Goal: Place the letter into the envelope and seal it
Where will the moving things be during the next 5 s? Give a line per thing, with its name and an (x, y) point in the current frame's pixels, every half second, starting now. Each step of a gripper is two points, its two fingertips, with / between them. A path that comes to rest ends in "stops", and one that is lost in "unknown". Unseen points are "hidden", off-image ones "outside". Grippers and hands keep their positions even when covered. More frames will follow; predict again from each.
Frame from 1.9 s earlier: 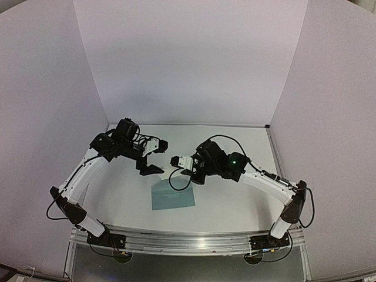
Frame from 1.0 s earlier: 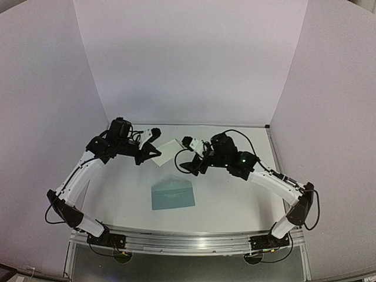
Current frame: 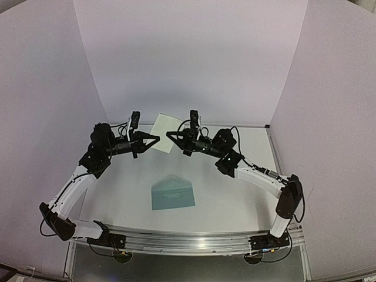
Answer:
folded cream letter: (166, 133) (188, 141) (201, 146) (202, 148) (201, 148) (180, 165) (173, 171) (173, 167) stops
teal envelope: (173, 194) (173, 194) (173, 194) (173, 194) (175, 193) (170, 168) (174, 169) (178, 168) (179, 168) stops
left gripper: (160, 139)/(160, 137) (163, 155)/(163, 152) (162, 176)/(163, 173) (162, 186)/(164, 184) (163, 186)/(164, 184) (163, 163)/(164, 162) (166, 163)/(167, 161) (171, 162)/(171, 160) (172, 163)/(172, 161) stops
right gripper: (166, 135)/(167, 133) (187, 143)/(188, 141) (201, 150)/(202, 149) (203, 153)/(205, 152) (202, 154)/(203, 152) (183, 167)/(183, 165) (180, 171)/(180, 169) (179, 164)/(179, 162) (179, 165)/(179, 163) (179, 167)/(179, 166) (179, 170)/(179, 168)

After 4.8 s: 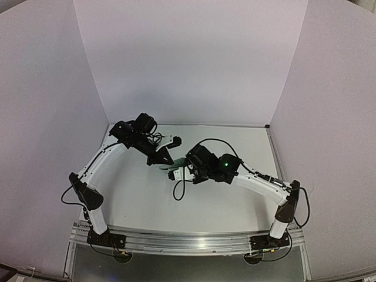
teal envelope: (180, 167) (183, 171) (185, 174) (184, 172) (184, 170) (184, 170) (184, 169) (184, 169) (184, 171) stops
right gripper: (179, 169)/(179, 167) (179, 172)/(179, 170) (179, 174)/(179, 172) (176, 174)/(176, 171) (174, 173)/(174, 170) (174, 171)/(174, 169) (175, 170)/(175, 168) (173, 172)/(173, 169) (171, 174)/(172, 170) (174, 174)/(175, 167) (188, 167)/(192, 163)

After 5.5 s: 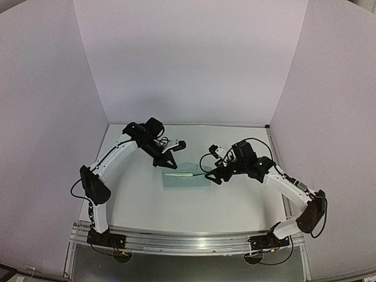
folded cream letter: (179, 177) (179, 178) (179, 180) (177, 182) stops
teal envelope: (186, 176) (187, 177) (187, 179) (185, 181) (182, 183) stops
green and white glue stick: hidden hidden hidden hidden hidden hidden (230, 160) (226, 159) (222, 159) (189, 151) (174, 156)
white glue stick cap: hidden hidden hidden hidden hidden hidden hidden hidden hidden (196, 147) (181, 152)
left gripper: (176, 169)/(177, 167) (177, 169)/(178, 168) (174, 170)/(175, 168) (167, 171)/(168, 169) (160, 172)/(161, 170) (157, 174)/(155, 166) (154, 176)/(148, 163) (154, 176)/(148, 163) (154, 176)/(148, 162) (161, 172)/(154, 160) (164, 168)/(158, 158)
right gripper: (204, 176)/(211, 171) (202, 174)/(205, 171) (200, 174)/(201, 171) (197, 174)/(197, 172) (194, 175)/(193, 173) (207, 168)/(214, 166) (220, 162)/(234, 160) (221, 160)/(232, 159) (219, 158)/(225, 158) (189, 152)/(188, 149) (174, 156)/(173, 153)

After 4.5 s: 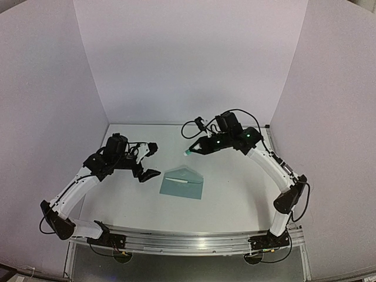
green and white glue stick: (190, 151) (175, 156) (163, 159) (163, 159) (162, 160) (162, 159) stops
white glue stick cap: (197, 147) (182, 152) (170, 156) (170, 156) (170, 157) (176, 153) (192, 147) hidden hidden (225, 183) (225, 183)
left gripper: (161, 173)/(154, 160) (164, 168)/(158, 158) (167, 165)/(161, 158) (166, 166)/(160, 159) (165, 166)/(160, 158) (164, 166)/(158, 158) (161, 166)/(157, 159) stops
right gripper: (190, 152)/(189, 149) (175, 156)/(174, 153) (163, 160)/(162, 156) (165, 161)/(162, 156) (170, 158)/(169, 155) (177, 155)/(176, 152) (204, 159)/(205, 157) (220, 179)/(225, 179) (217, 185)/(230, 184) (197, 172)/(210, 169) (170, 153)/(169, 150)

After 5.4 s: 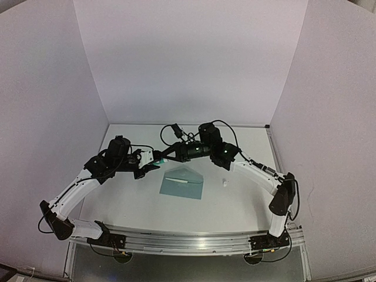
green and white glue stick: (160, 162) (159, 162) (161, 163) (165, 166) (165, 170) (165, 168) (164, 165) (165, 158) (166, 154) (168, 155) (169, 164)
left gripper: (160, 167)/(157, 160) (160, 168)/(157, 159) (159, 173)/(156, 160) (158, 180)/(157, 163) (161, 177)/(161, 166) (161, 176)/(160, 167) (162, 171)/(161, 165) (162, 160)/(161, 155) (160, 155)/(161, 149) (159, 161)/(159, 147) (160, 176)/(156, 154)
right gripper: (162, 157)/(160, 153) (161, 160)/(159, 156) (163, 163)/(162, 159) (168, 167)/(166, 164) (167, 171)/(166, 168) (167, 169)/(166, 166) (166, 166)/(165, 163) (165, 159)/(164, 156) (165, 156)/(165, 153) (167, 157)/(167, 154) (169, 166)/(169, 163)

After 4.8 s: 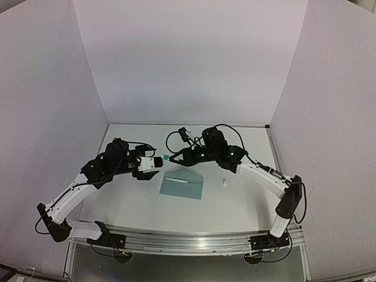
green and white glue stick: (170, 158) (168, 168) (168, 170) (167, 172) (166, 170) (164, 163) (164, 157) (162, 150) (161, 151) (160, 153) (158, 155)
left gripper: (159, 171)/(156, 149) (161, 179)/(157, 159) (162, 178)/(160, 164) (163, 176)/(162, 170) (162, 174)/(161, 168) (160, 165)/(159, 158) (156, 160)/(151, 140) (158, 165)/(155, 142) (158, 163)/(157, 145) (158, 160)/(157, 147) (158, 159)/(158, 151)
right gripper: (170, 161)/(169, 157) (168, 171)/(168, 167) (168, 173)/(167, 169) (167, 175)/(167, 171) (166, 173)/(165, 169) (163, 166)/(163, 162) (165, 159)/(165, 156) (164, 153)/(164, 148) (163, 154)/(163, 149) (162, 156)/(162, 151) (161, 157)/(161, 152)

